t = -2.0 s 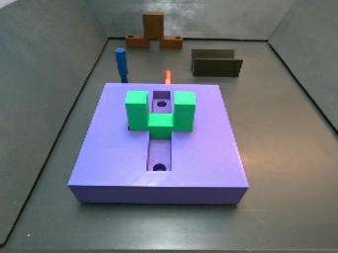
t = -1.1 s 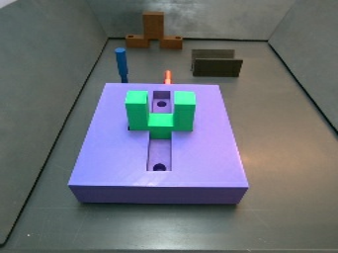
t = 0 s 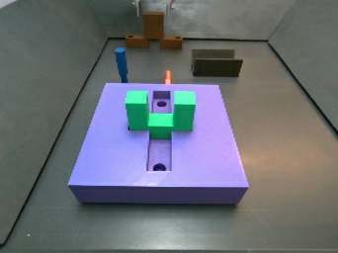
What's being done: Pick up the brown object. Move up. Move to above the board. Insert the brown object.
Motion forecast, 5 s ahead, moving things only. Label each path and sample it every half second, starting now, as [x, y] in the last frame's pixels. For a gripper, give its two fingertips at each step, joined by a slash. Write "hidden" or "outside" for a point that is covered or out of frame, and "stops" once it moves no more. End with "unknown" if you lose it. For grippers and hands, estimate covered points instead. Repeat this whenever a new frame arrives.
brown T-shaped block: [154, 32] [154, 32] [154, 32] [153, 31] [154, 30] [153, 31] [153, 22] [151, 1] hidden hidden hidden
gripper: [167, 17]/[140, 14] [166, 24]/[139, 22] [165, 28]/[139, 25] [158, 26]/[146, 25] [160, 25]/[148, 24] [159, 26]/[147, 25] [158, 16]/[146, 15] outside outside outside outside

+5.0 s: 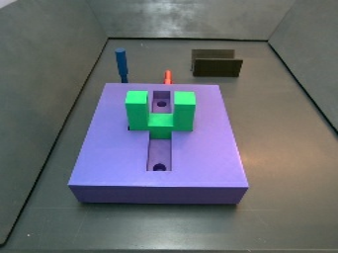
brown T-shaped block: hidden hidden hidden [218, 2] [205, 4] [190, 6] [183, 23] [176, 40] [170, 57] [155, 81] [159, 93]
gripper: outside outside outside outside outside outside outside [175, 1]/outside [170, 35]/[171, 23] [156, 61]/[159, 48] [159, 74]/[161, 61]

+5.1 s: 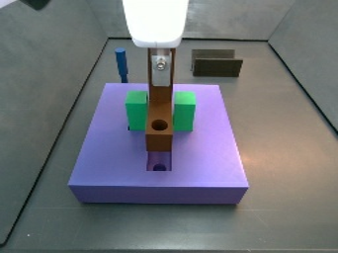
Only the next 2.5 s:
brown T-shaped block: [160, 96] [163, 102] [163, 112] [162, 113] [160, 122] [158, 127]
gripper: [161, 76]/[162, 62] [162, 82]/[162, 68] [161, 94]/[162, 79] [162, 95]/[162, 81] [160, 103]/[161, 89] [157, 110]/[158, 96]

